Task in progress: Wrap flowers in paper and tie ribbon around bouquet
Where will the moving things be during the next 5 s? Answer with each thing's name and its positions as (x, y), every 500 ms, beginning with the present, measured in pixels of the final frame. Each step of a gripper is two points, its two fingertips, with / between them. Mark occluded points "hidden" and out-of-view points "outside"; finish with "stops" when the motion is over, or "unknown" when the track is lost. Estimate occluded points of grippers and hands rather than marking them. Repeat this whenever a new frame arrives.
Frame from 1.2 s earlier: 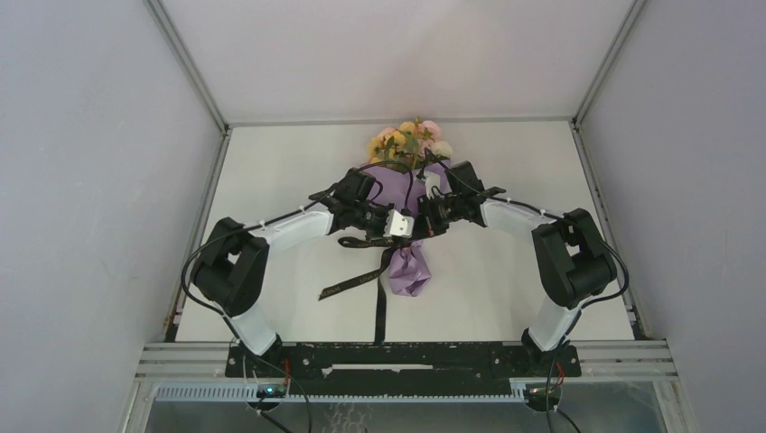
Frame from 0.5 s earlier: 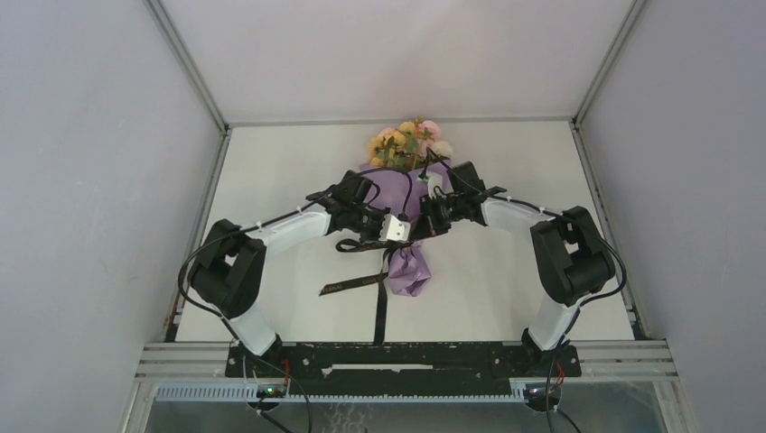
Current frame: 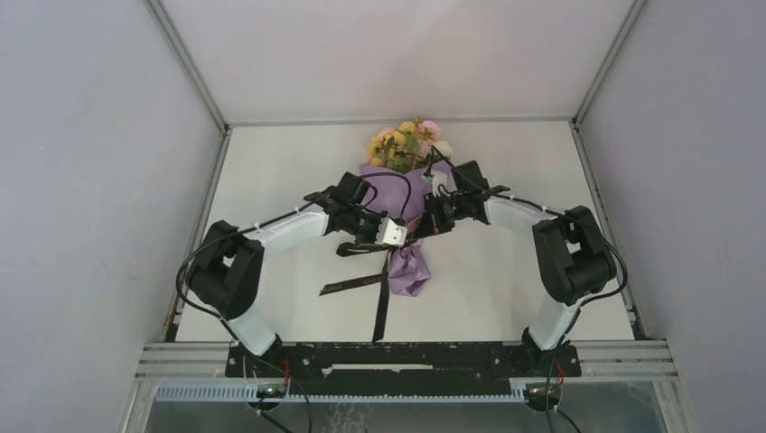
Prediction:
black ribbon: (373, 273) (374, 273) (375, 273) (376, 273) (370, 267) (364, 262) (361, 260) (365, 256) stops
robot's left gripper: (390, 238)/(388, 244) (357, 236)/(350, 267) (350, 251)/(350, 251) (347, 244)/(347, 244) (325, 238)/(325, 238) (326, 237)/(326, 237) (327, 236)/(327, 236) (335, 207)/(335, 207) (351, 191)/(351, 191) (354, 192)/(354, 192) (349, 200)/(349, 211)
robot's right gripper: (414, 236)/(414, 236) (411, 238)/(411, 238) (412, 236)/(412, 236) (417, 234)/(417, 234) (450, 258)/(450, 258) (410, 244)/(426, 242) (403, 247)/(413, 243) (409, 258)/(409, 258) (411, 275)/(411, 275) (413, 281)/(413, 281) (419, 279)/(424, 280)

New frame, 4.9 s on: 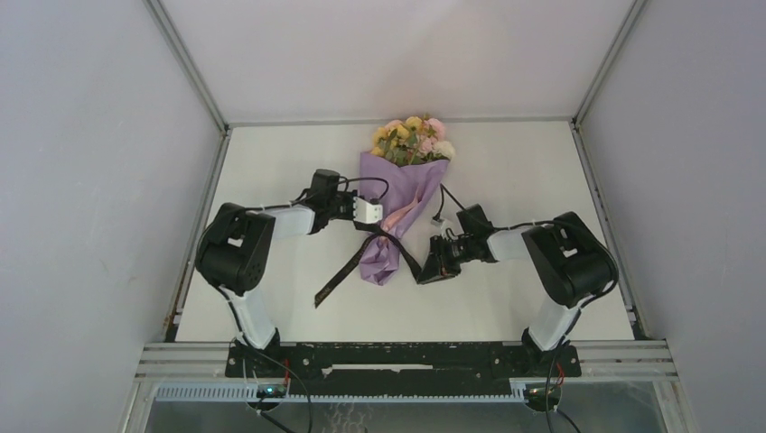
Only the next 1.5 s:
black ribbon: (370, 252) (372, 253) (380, 253) (388, 255)
robot's left gripper: (351, 199)/(351, 201) (359, 231)/(359, 232) (396, 253)/(396, 257) (277, 198)/(312, 207)
robot's right gripper: (418, 280)/(420, 280) (441, 238)/(454, 239) (453, 225)/(467, 228) (509, 201)/(532, 211)

